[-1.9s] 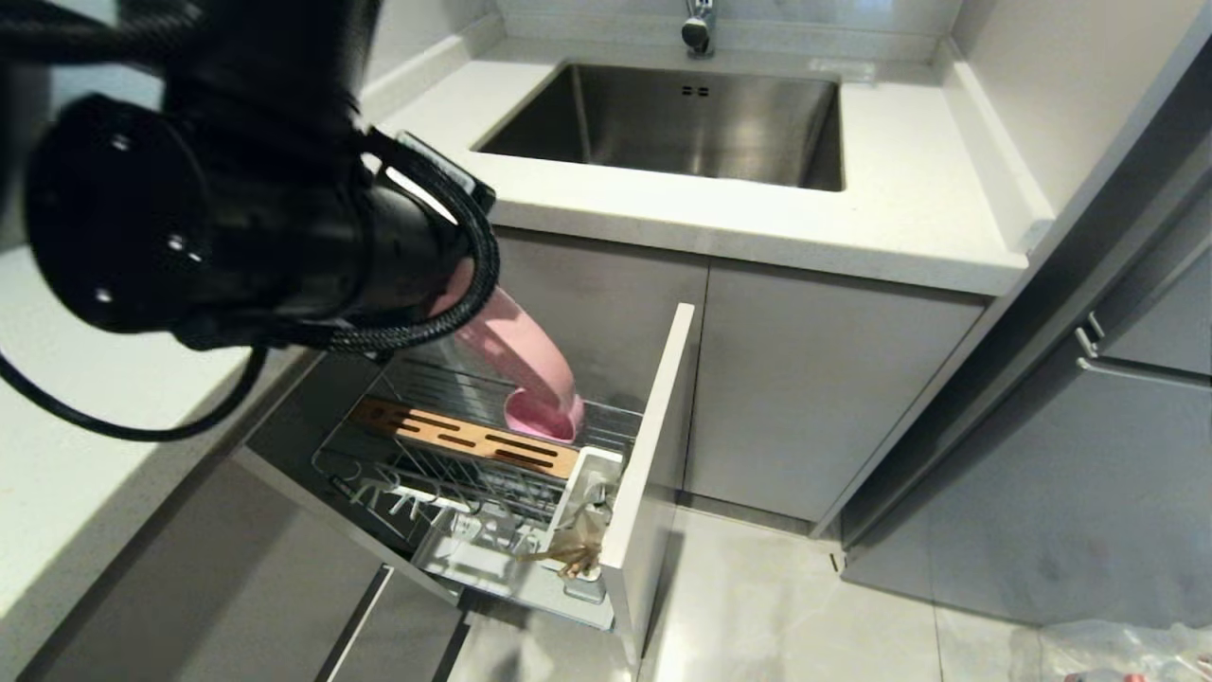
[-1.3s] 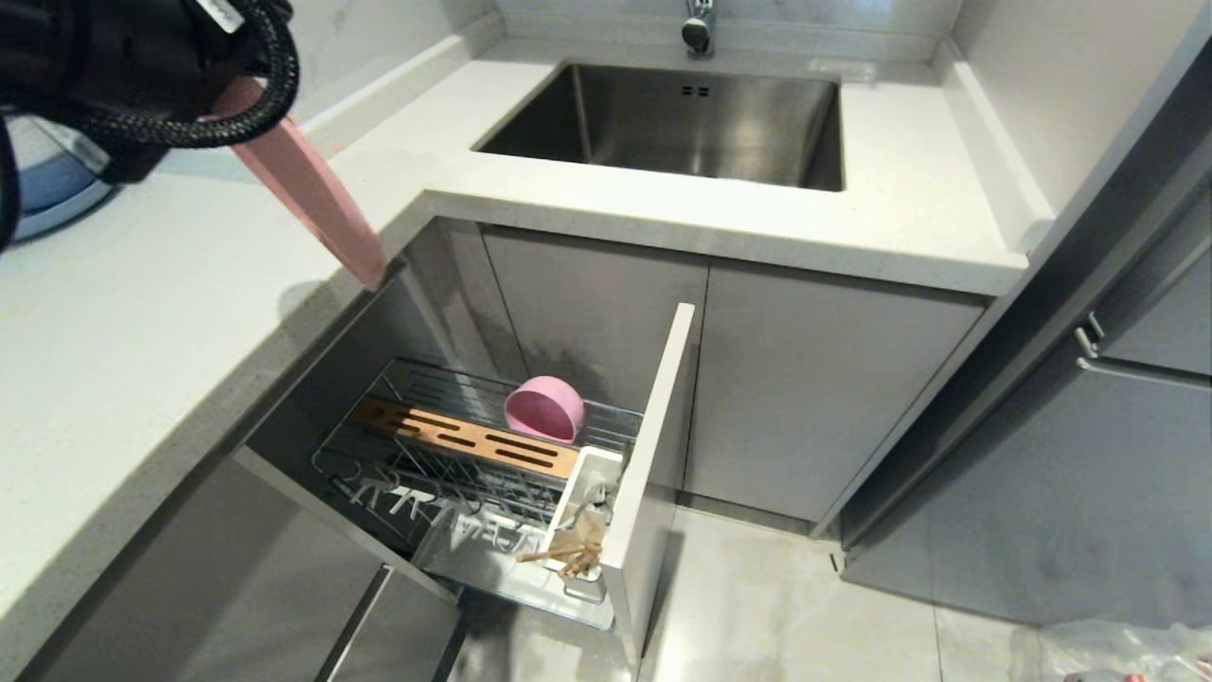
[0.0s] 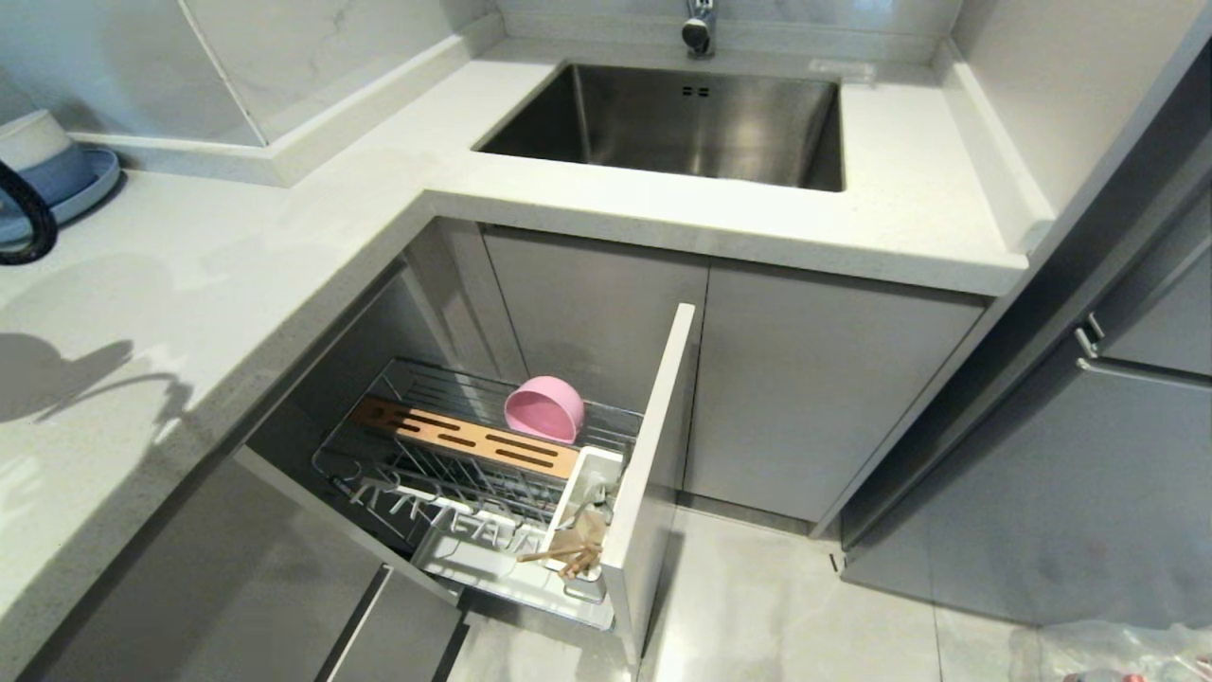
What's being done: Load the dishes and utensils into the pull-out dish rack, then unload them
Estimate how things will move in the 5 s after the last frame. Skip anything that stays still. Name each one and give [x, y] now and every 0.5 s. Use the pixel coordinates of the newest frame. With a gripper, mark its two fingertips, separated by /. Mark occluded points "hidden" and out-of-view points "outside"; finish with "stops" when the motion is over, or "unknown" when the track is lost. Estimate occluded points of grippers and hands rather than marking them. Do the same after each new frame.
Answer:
robot's left gripper: outside outside outside [21, 345]/[44, 351] [20, 335]/[74, 349] [7, 295]/[131, 326] [43, 259]/[198, 270] [102, 230]/[137, 224] [225, 272]/[227, 270] [358, 339]/[360, 338] [452, 384]/[453, 383]

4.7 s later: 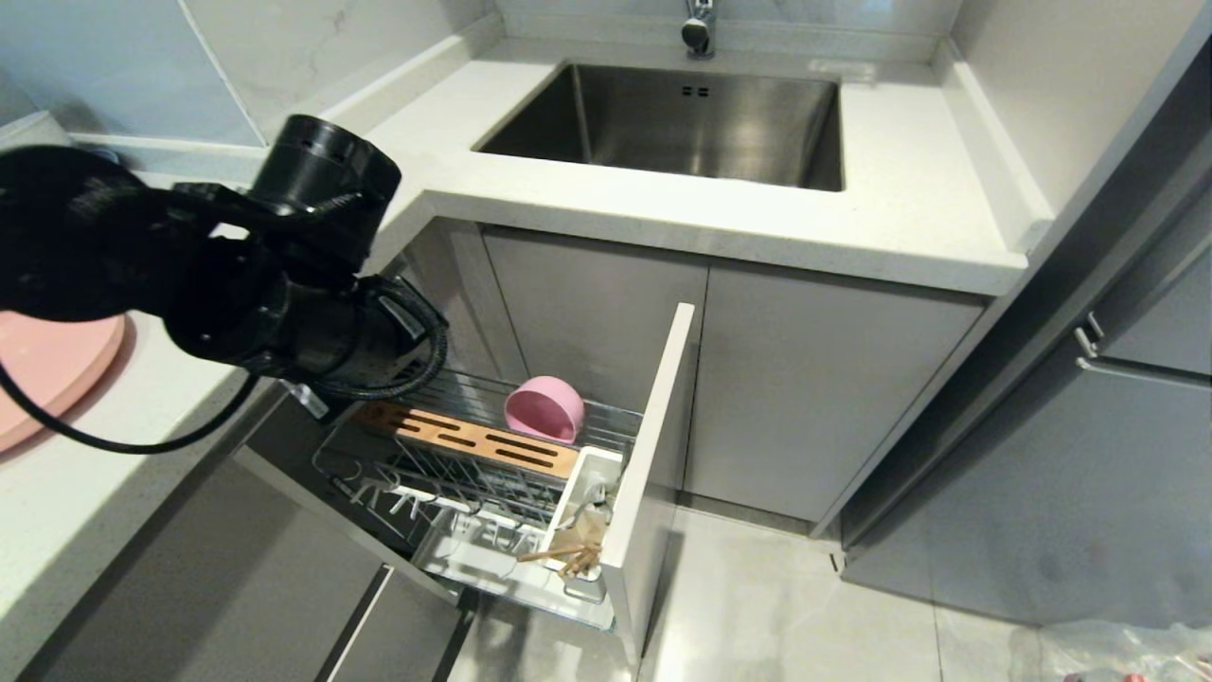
small pink bowl: [543, 409] [543, 409] [543, 409] [543, 409] [543, 409] [543, 409] [541, 409] [533, 407] [519, 400] [506, 396] [489, 343]
robot's left gripper: [409, 361]/[411, 360] [476, 401]/[485, 395] [490, 415]/[534, 380] [515, 418]/[567, 373] [517, 412]/[568, 364] [518, 417]/[569, 367] [521, 421]/[572, 372] [543, 406]/[557, 393] [552, 399]/[553, 398] [544, 368]/[545, 367] [528, 309]/[529, 308]

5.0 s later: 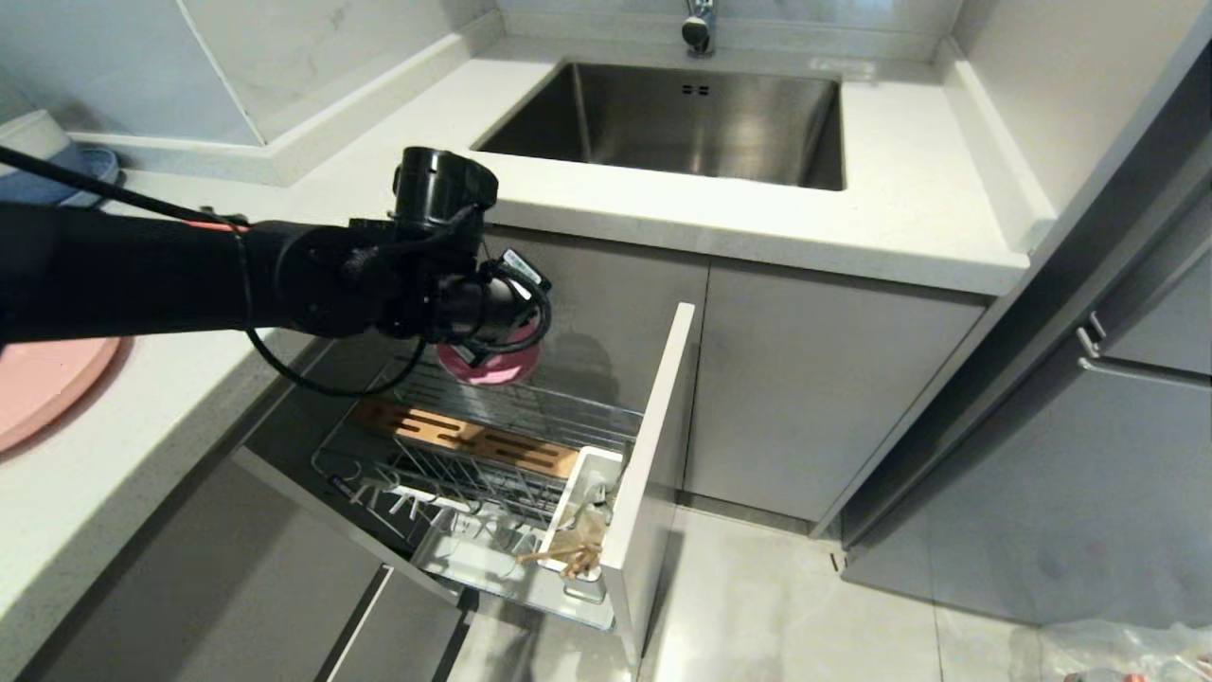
small pink bowl: [489, 343] hidden hidden hidden hidden hidden hidden hidden [0, 383] stops
robot's left gripper: [528, 309]/[529, 308] [403, 204]/[404, 203] [8, 133]/[11, 132] outside outside outside outside outside outside outside outside

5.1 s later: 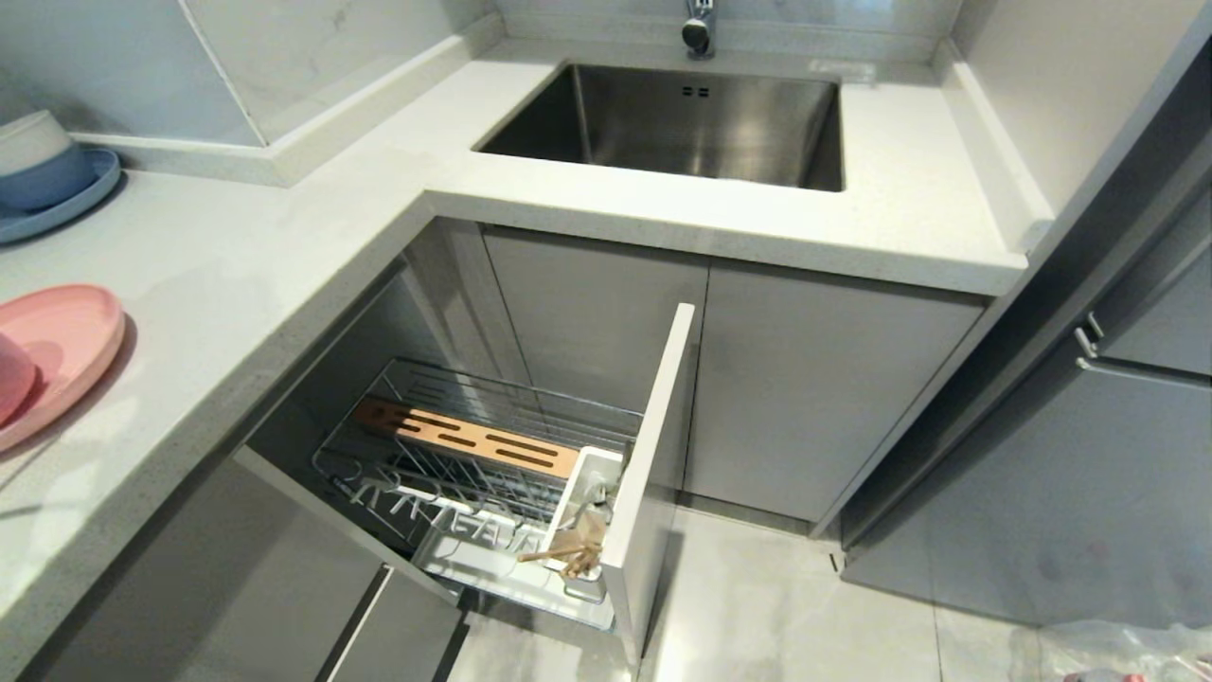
robot's left gripper: outside outside [368, 242]/[369, 241] [465, 474]/[467, 474] [497, 524]/[498, 524] [472, 551]/[530, 541] [468, 572]/[549, 555] [477, 591]/[563, 569] [475, 596]/[563, 572] [504, 590]/[536, 581] [517, 587]/[528, 584]

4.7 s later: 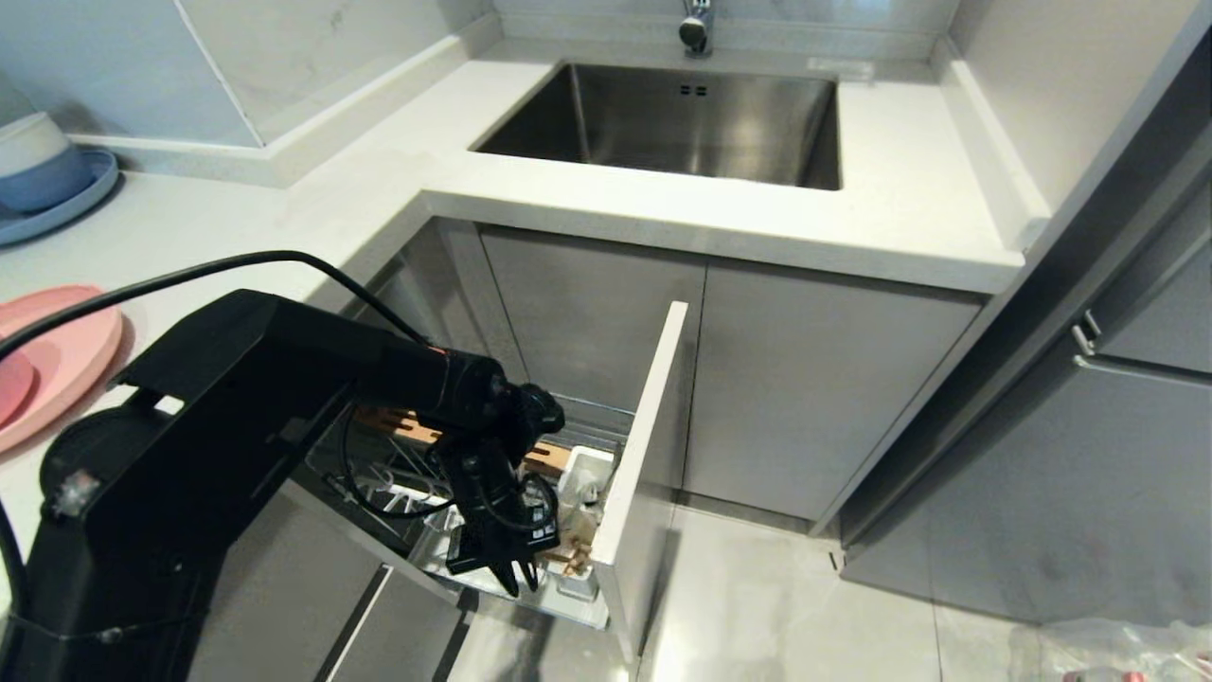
wooden chopsticks: [551, 555] [542, 547] [531, 535] [517, 516] [504, 498] hidden hidden hidden hidden hidden hidden
robot's left gripper: [516, 588]/[527, 585] [518, 577]/[528, 575] [510, 557]/[518, 555] [502, 538]/[510, 535] [475, 509]/[484, 506] [400, 434]/[410, 430] [177, 280]/[187, 273] outside outside outside [19, 328]/[27, 322]

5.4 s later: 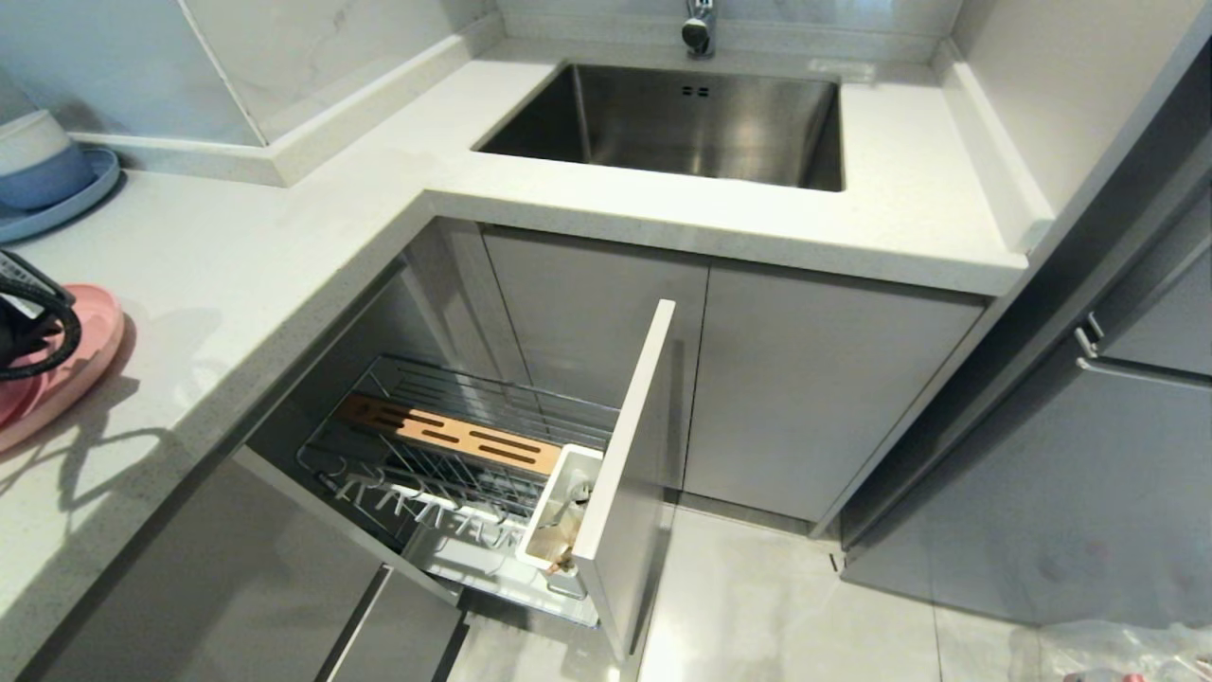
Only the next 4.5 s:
robot's left gripper: [27, 336]/[35, 330] [18, 337]/[26, 330] [24, 353]/[32, 346] [22, 359]/[32, 350] outside/[59, 319] outside/[82, 289] [4, 246]/[26, 230] [122, 126]/[125, 126] [376, 286]/[377, 287] [474, 398]/[476, 398]

